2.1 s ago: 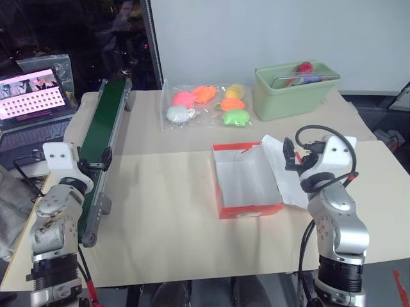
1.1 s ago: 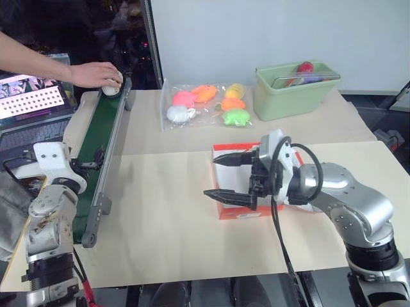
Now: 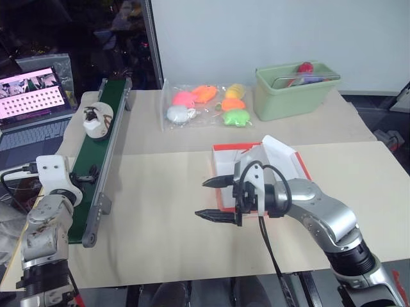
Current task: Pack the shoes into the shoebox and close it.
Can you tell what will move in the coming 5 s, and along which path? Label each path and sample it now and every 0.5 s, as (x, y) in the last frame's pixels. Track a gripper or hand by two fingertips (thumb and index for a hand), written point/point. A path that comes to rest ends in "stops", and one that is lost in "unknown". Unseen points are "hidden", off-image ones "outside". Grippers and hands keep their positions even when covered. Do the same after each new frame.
white baby shoe with brown laces: (98, 120) (89, 143) (83, 143) (102, 128) (181, 120) (198, 118) (220, 106) (256, 91) (250, 169) (248, 174) (243, 178)
left gripper: (61, 166)/(95, 164) (63, 166)/(95, 165) (66, 153)/(92, 151) (89, 135)/(108, 133) (170, 129)/(182, 130) (185, 127)/(198, 129) (181, 136)/(198, 144) (176, 152)/(197, 170) (193, 166)/(208, 191) (195, 164)/(209, 189) (192, 162)/(208, 185)
right gripper: (195, 212)/(202, 185) (196, 208)/(204, 180) (194, 191)/(206, 166) (193, 160)/(206, 145) (197, 114)/(204, 123) (199, 106)/(204, 118) (222, 99)/(226, 108) (257, 85)/(260, 94) (247, 161)/(251, 159) (242, 171)/(245, 168) (219, 150)/(224, 148)

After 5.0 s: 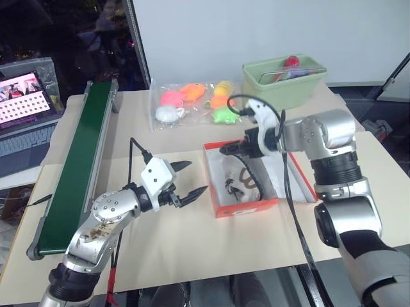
white baby shoe with brown laces: hidden hidden (43, 74) (96, 86) (92, 101) (87, 120) (79, 143) (76, 159) (79, 162) (77, 161) (76, 175)
left gripper: (192, 162)/(208, 185) (94, 143)/(124, 146) (67, 152)/(99, 151) (63, 159)/(96, 157) (66, 158)/(98, 157) (64, 162)/(96, 161) (61, 164)/(93, 163) (61, 167)/(86, 166) (64, 168)/(80, 168) (56, 147)/(70, 147) (45, 135)/(63, 133)
right gripper: (219, 150)/(224, 148) (194, 168)/(208, 149) (186, 175)/(202, 152) (187, 195)/(198, 170) (191, 213)/(197, 185) (190, 216)/(196, 188) (190, 215)/(198, 188) (190, 211)/(198, 184) (190, 204)/(199, 178) (191, 186)/(202, 165) (193, 175)/(206, 156)
human hand: outside outside (40, 68)/(57, 78) (95, 76)/(108, 84) outside outside outside outside outside outside outside

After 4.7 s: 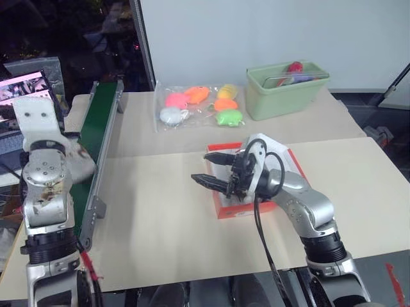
white baby shoe with brown laces: (245, 180) (244, 179) (242, 179) (239, 179) (234, 179) (233, 179) (233, 179) (235, 179) stops
white baby shoe with brown laces: (76, 160) (77, 185) (75, 208) (67, 221) (58, 231) (56, 233) (56, 232) (56, 231) (53, 205) (60, 157) (99, 140)
red shoebox with hinged lid: (251, 177) (250, 176) (247, 176) (243, 176) (239, 177) (237, 177) (239, 177) (240, 177) stops
left gripper: (51, 133)/(64, 133) (41, 137)/(62, 133) (37, 149)/(69, 145) (40, 186)/(74, 184) (41, 208)/(78, 206) (43, 206)/(82, 204) (46, 206)/(83, 204) (47, 211)/(77, 209) (48, 195)/(74, 194) (61, 157)/(85, 156) (98, 139)/(119, 139)
right gripper: (191, 176)/(204, 157) (194, 174)/(207, 155) (199, 173)/(211, 154) (200, 175)/(211, 156) (200, 176)/(211, 156) (201, 167)/(213, 149) (202, 156)/(215, 140) (202, 152)/(214, 136) (200, 149)/(213, 133) (200, 143)/(214, 130) (195, 123)/(211, 123)

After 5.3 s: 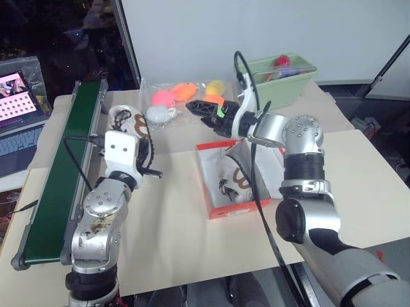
white baby shoe with brown laces: (131, 137) (161, 129) (161, 130) (163, 123) (165, 112) (191, 119) (217, 147) (220, 173) (214, 178) (217, 181) (217, 181)
left gripper: (127, 138)/(145, 138) (158, 131)/(173, 134) (158, 133)/(174, 136) (161, 130)/(177, 134) (166, 125)/(183, 132) (168, 146)/(183, 155) (171, 175)/(182, 187) (172, 177)/(183, 190) (173, 175)/(184, 188) (174, 173)/(185, 187) (177, 171)/(187, 185)
right gripper: (186, 105)/(201, 119) (166, 129)/(180, 139) (160, 123)/(175, 134) (163, 117)/(174, 127) (170, 110)/(177, 119) (198, 116)/(203, 121) (220, 139)/(225, 139) (220, 164)/(224, 161) (214, 172)/(219, 168) (217, 175)/(221, 171) (221, 159)/(225, 156)

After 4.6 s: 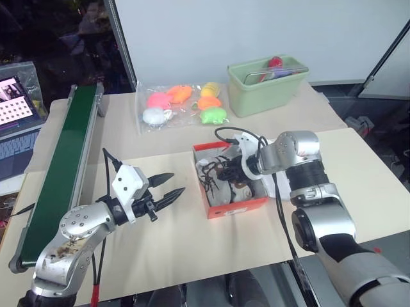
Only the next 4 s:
red shoebox with hinged lid: (240, 175) (241, 176) (240, 176) (237, 177) (236, 177) (232, 177) (228, 177) stops
left gripper: (174, 173)/(185, 187) (177, 171)/(188, 185) (182, 172)/(192, 186) (186, 175)/(195, 190) (187, 175)/(195, 190) (185, 175)/(193, 190) stops
right gripper: (217, 176)/(221, 170) (222, 155)/(226, 153) (242, 180)/(247, 179) (273, 222)/(280, 219) (276, 193)/(283, 189) (254, 184)/(260, 181) (232, 174)/(238, 172) (217, 169)/(222, 167) (211, 168)/(217, 166)

